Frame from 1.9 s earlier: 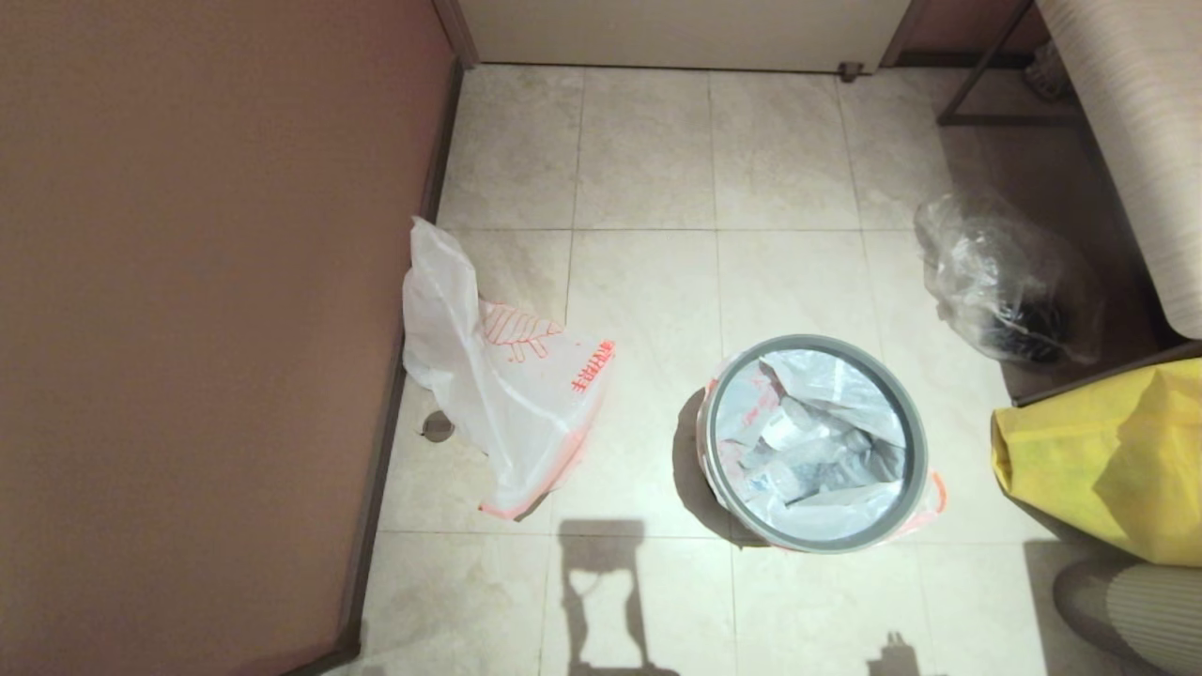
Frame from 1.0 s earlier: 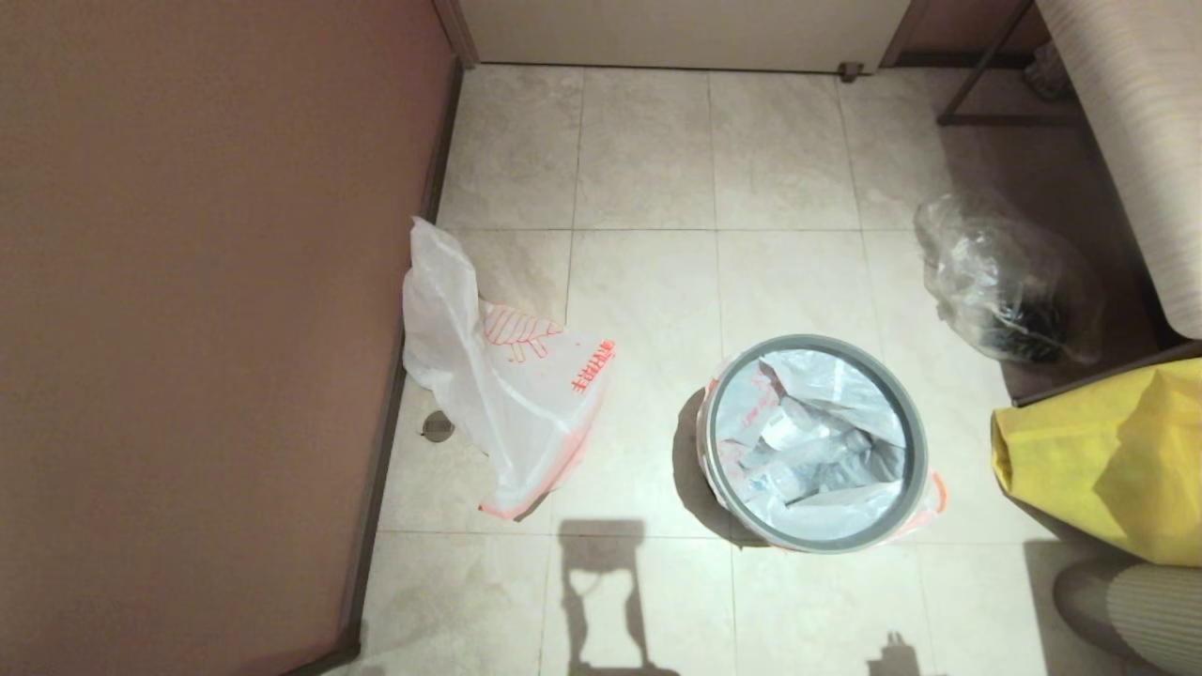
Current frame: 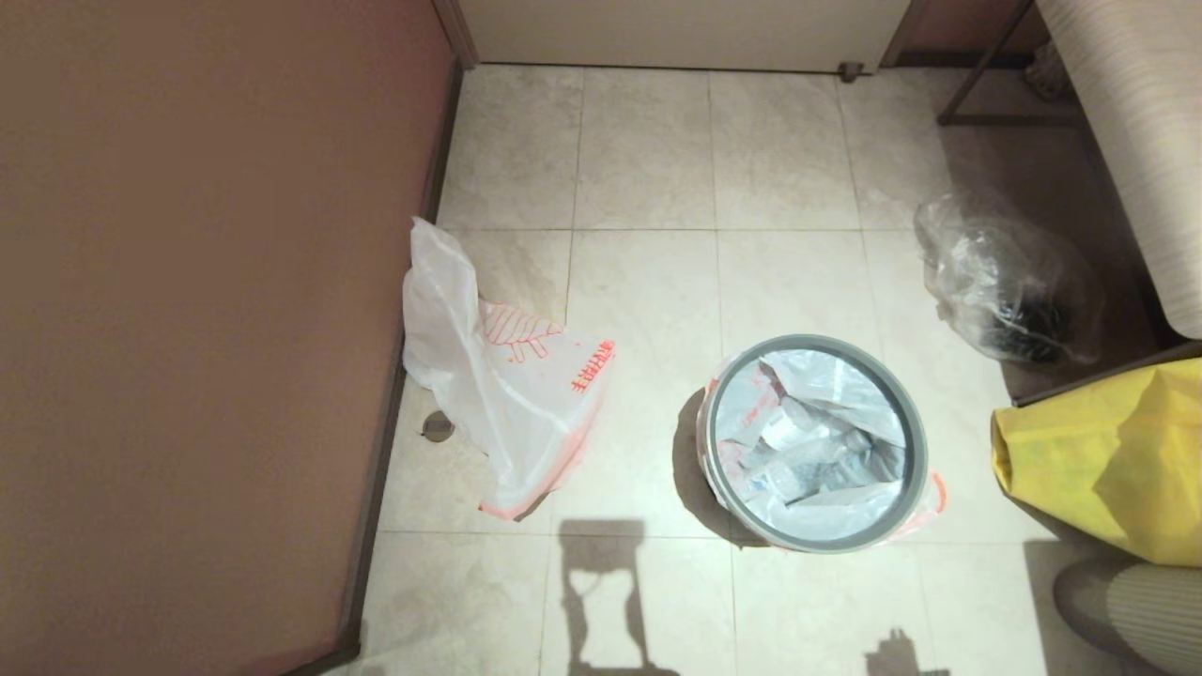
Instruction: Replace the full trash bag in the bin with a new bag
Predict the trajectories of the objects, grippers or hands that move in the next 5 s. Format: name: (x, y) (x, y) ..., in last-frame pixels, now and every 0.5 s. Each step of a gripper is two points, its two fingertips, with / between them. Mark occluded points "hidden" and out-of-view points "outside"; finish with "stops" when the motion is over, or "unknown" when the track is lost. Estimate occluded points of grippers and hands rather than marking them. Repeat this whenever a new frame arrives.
robot's right gripper: outside outside (1058, 426)/(1060, 425) (930, 442)/(932, 442) (935, 454)/(937, 454) (936, 459)/(938, 459) (933, 455)/(935, 455) (925, 451)/(942, 452) (900, 451)/(963, 453) (921, 451)/(923, 451) (933, 453)/(935, 453)

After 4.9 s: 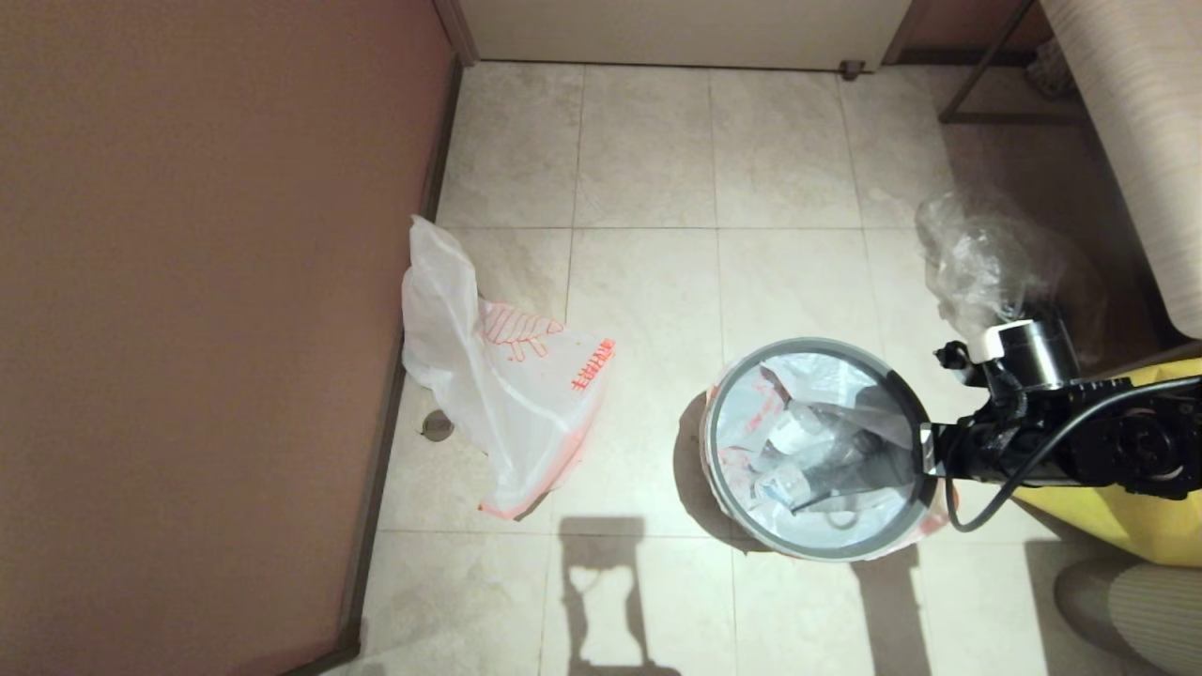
gray bin rim ring: (823, 449) (839, 447) (858, 445) (937, 493) (1016, 541) (1084, 586) (1012, 586) (940, 586) (894, 584) (905, 571) (931, 571)
robot's right gripper: (927, 453)/(929, 453) (939, 441)/(941, 441) (985, 444)/(988, 444) (1193, 496)/(1196, 497) outside outside (1200, 650)/(1200, 651) (1051, 598)/(1053, 599) (984, 580)/(986, 581) (980, 558)/(982, 558) (1042, 586)/(1056, 587)

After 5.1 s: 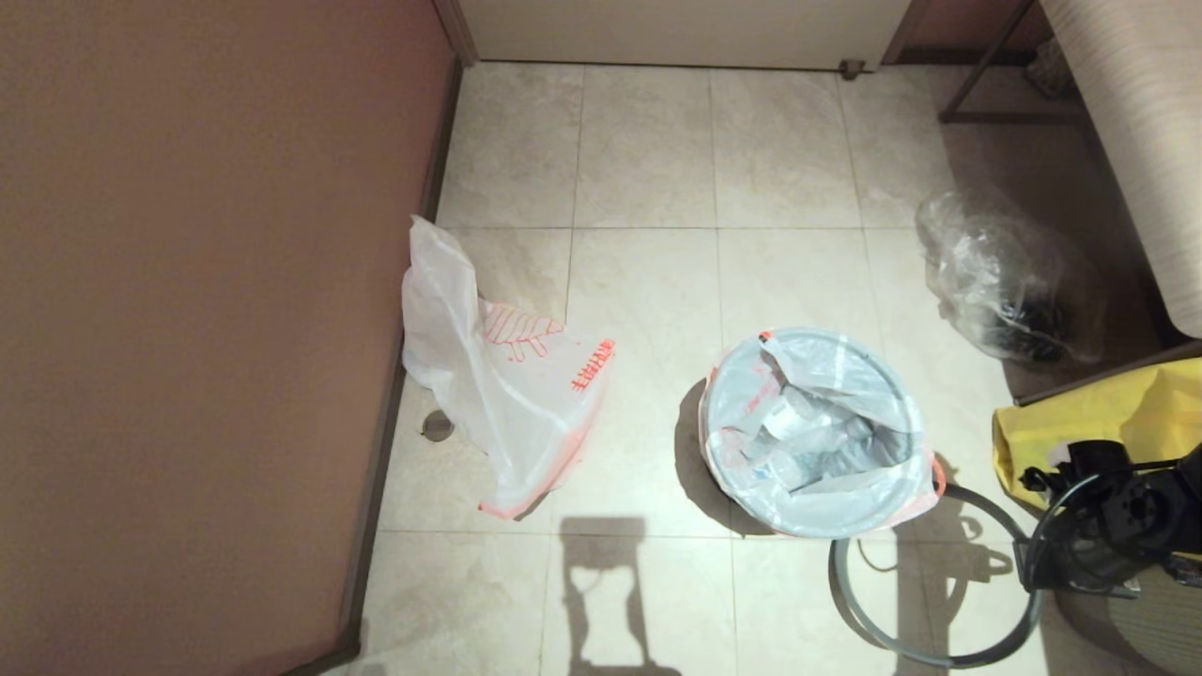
black round trash bin: (813, 434) (813, 434) (813, 434) (813, 434) (814, 434) (815, 434) (812, 435) (813, 434) (821, 436) (824, 459) (824, 465)
filled white trash bag: (819, 434) (819, 434) (819, 434) (819, 434) (819, 434) (818, 434) (815, 435) (815, 434) (828, 434) (833, 459) (834, 464)
robot's right gripper: (1037, 586)/(1060, 588) (1023, 578)/(1095, 588) (1004, 529)/(1043, 535) (974, 477)/(1000, 479) (931, 464)/(998, 468) (931, 464)/(1009, 473) (906, 473)/(986, 485) (897, 478)/(971, 493) (915, 481)/(994, 492) (946, 434)/(1034, 452) (960, 413)/(1060, 431)

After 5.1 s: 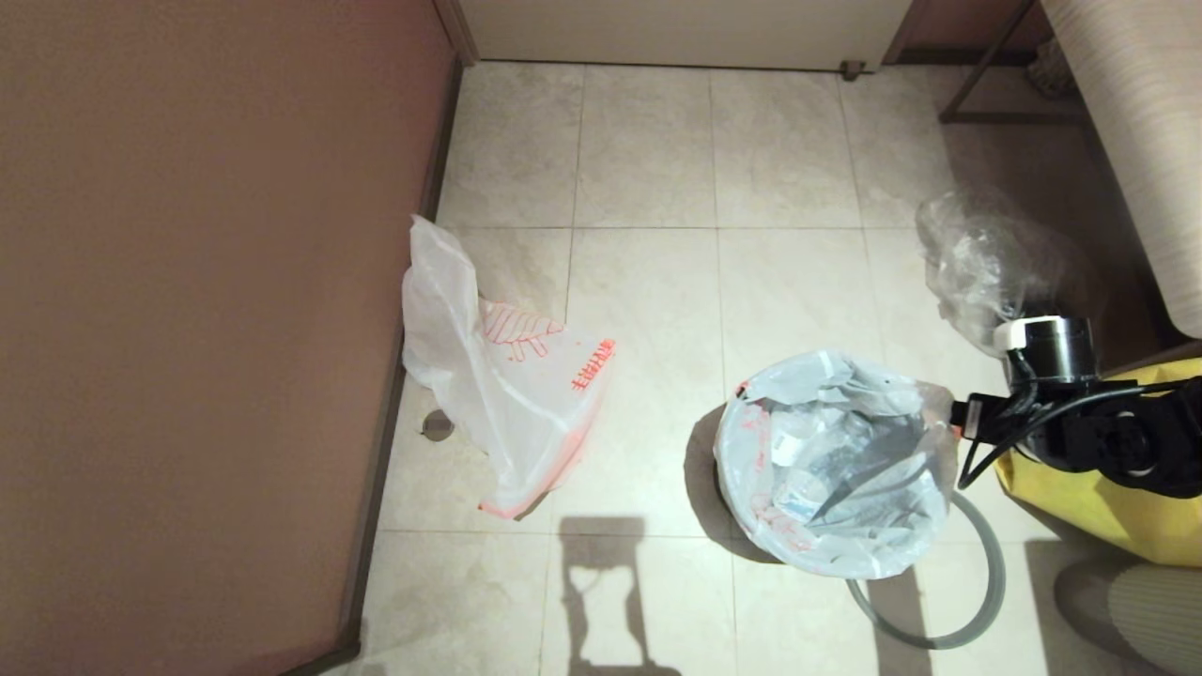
robot's right gripper: (960, 411)/(1060, 430) (962, 404)/(1064, 425) (948, 434)/(1029, 457) (945, 440)/(1013, 457) (931, 437)/(994, 451) (919, 434)/(975, 447) (917, 449)/(974, 456) (889, 453)/(944, 458) (877, 476)/(940, 473) (914, 486)/(969, 487) (954, 482)/(957, 482)

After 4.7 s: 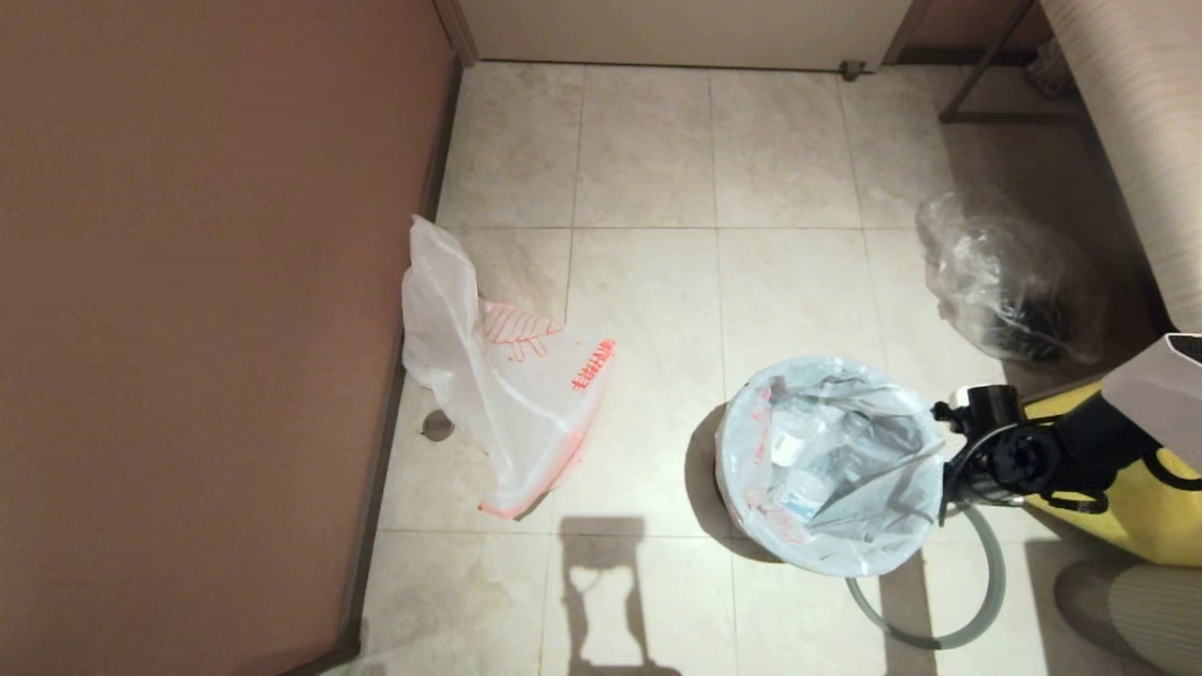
black round trash bin: (824, 466) (826, 466) (832, 465) (853, 463) (876, 458) (879, 443) (841, 437) (806, 446) (784, 470) (784, 470) (801, 440)
filled white trash bag: (832, 466) (840, 465) (851, 462) (872, 459) (890, 456) (890, 440) (850, 435) (810, 447) (778, 473) (778, 474) (796, 462)
robot's right gripper: (930, 488)/(968, 490) (961, 474)/(962, 474) (973, 447)/(975, 447) (972, 422)/(973, 422) (953, 433)/(954, 433) (906, 430)/(907, 430) (866, 397)/(868, 397) (819, 432)/(821, 431) (756, 442)/(758, 441) (746, 420)/(748, 420) (773, 467)/(774, 466)

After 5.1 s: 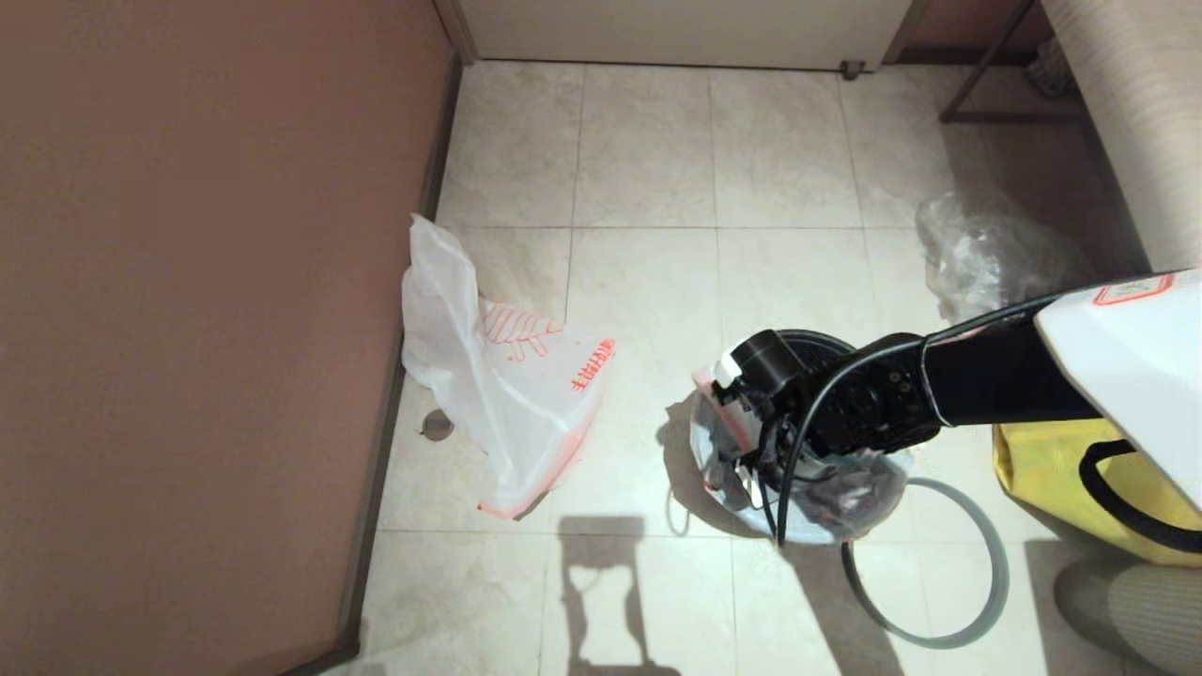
filled white trash bag: (798, 460) (795, 460) (850, 405) (926, 301) (1001, 253) (1057, 213) (1041, 242) (961, 322) (939, 354) (939, 362) (939, 366)
robot's right gripper: (770, 475)/(771, 474) (778, 461)/(779, 460) (920, 398)/(923, 397) (1136, 55)/(1138, 55) outside outside outside (1112, 250)/(1114, 250) (1058, 345)/(1110, 348) (1059, 381)/(1141, 421) (1028, 336)/(1099, 400)

